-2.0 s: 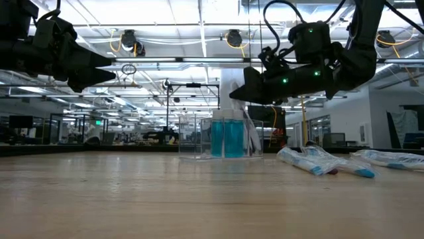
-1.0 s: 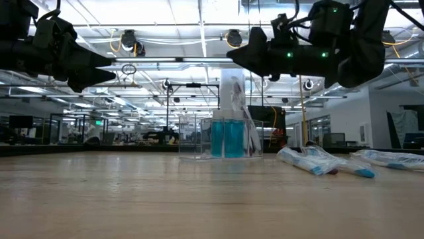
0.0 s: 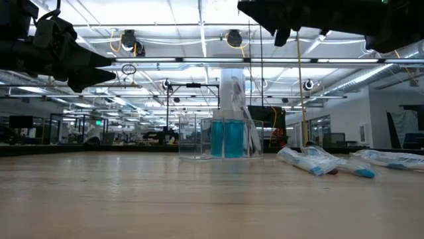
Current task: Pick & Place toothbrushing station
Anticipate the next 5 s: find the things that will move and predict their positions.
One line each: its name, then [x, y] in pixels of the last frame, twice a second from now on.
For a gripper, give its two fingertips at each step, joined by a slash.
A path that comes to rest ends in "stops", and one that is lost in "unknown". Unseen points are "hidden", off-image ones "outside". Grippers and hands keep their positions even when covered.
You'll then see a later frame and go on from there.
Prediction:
wrapped purple toothbrush: [318, 162] [318, 162] [318, 162] [318, 162] [318, 162] [318, 163] [319, 163] [319, 163] [321, 163] [344, 162] [358, 158]
wrapped blue toothbrush: [340, 163] [340, 163] [340, 163] [337, 162] [334, 161] [330, 160] [326, 160] [326, 160] [326, 160] [345, 159] [359, 158]
robot's right gripper: outside/[236, 4] outside [238, 35]/[246, 46] [288, 101]/[297, 109] [297, 132]/[308, 142] [295, 139]/[307, 147] [294, 150]/[306, 155] [293, 151]/[307, 156] [295, 152]/[307, 157] [298, 153]/[305, 156] [297, 152]/[302, 154]

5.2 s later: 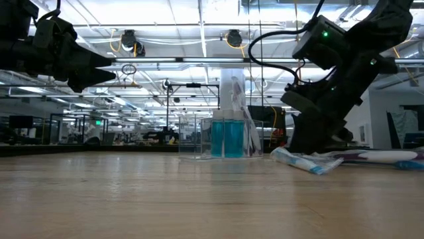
wrapped purple toothbrush: [358, 156] [362, 160] [363, 161] [363, 161] [363, 161] [363, 161] [358, 159] [330, 141] [279, 104] [248, 79] [249, 84]
robot's right gripper: [293, 150]/[297, 152] [290, 149]/[296, 152] [304, 138]/[310, 138] [306, 145]/[311, 145] [304, 155]/[310, 154] [299, 153]/[303, 153] [299, 153]/[301, 152] [289, 129]/[290, 130] [249, 81]/[250, 82] [233, 48]/[235, 49] [244, 52]/[245, 53]

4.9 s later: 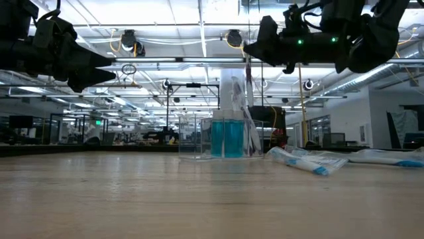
wrapped purple toothbrush: [249, 81] [248, 94] [248, 107] [246, 117] stops
robot's right gripper: [245, 49]/[246, 50] [243, 59]/[244, 59] [241, 72]/[242, 72] [240, 85]/[241, 85] [240, 92]/[241, 92] [240, 95]/[241, 96] [240, 91]/[241, 92] [237, 88]/[244, 91] [241, 63]/[249, 66] [277, 7]/[282, 14] [337, 19]/[334, 38]

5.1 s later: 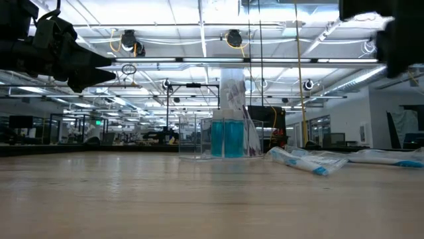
wrapped blue toothbrush: [394, 160] [394, 160] [394, 160] [394, 160] [396, 160] [402, 159] [407, 159] stops
wrapped blue toothbrush: [359, 158] [359, 158] [359, 158] [359, 158] [357, 158] [352, 158] stops
robot's right gripper: [372, 21]/[368, 44] outside outside outside outside outside [418, 139]/outside [403, 146]/[418, 150] [390, 142]/[404, 146] [395, 144]/[402, 146] [399, 145]/[404, 147]

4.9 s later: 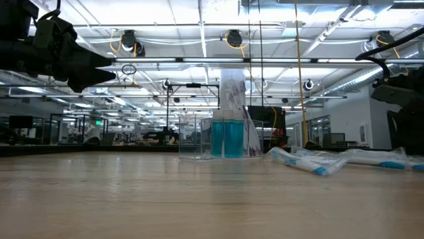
wrapped blue toothbrush: [411, 159] [402, 148] [380, 126] [340, 99] [286, 83] [255, 70] [229, 74] [204, 79] [195, 90] [198, 106] [200, 114]
robot's right gripper: [399, 145]/[404, 147] [383, 136]/[387, 138] [335, 94]/[338, 97] [293, 52]/[294, 56] [264, 44]/[266, 47] [243, 27]/[243, 31] [226, 25]/[226, 28] [199, 26]/[201, 29] [192, 56]/[194, 58] [190, 72]/[192, 74] [191, 80]/[193, 82]

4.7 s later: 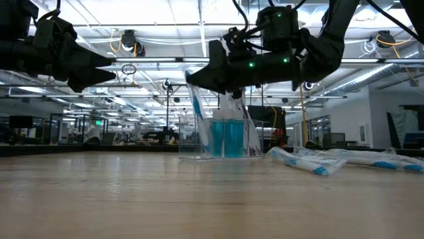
wrapped purple toothbrush: [245, 118] [245, 118] [245, 118] [244, 118] [240, 119] [236, 119] stops
wrapped blue toothbrush: [199, 113] [200, 115] [200, 116] [200, 118] [202, 119] [203, 121] [202, 121] [201, 120] [200, 119] stops
robot's right gripper: [191, 78]/[193, 80] [191, 83]/[193, 85] [191, 85]/[193, 86] [191, 85]/[193, 87] [189, 87]/[191, 88] [189, 88]/[191, 90] [194, 91]/[196, 92] [190, 87]/[192, 89] [188, 86]/[191, 88] [184, 80]/[189, 85] [210, 66]/[214, 74]

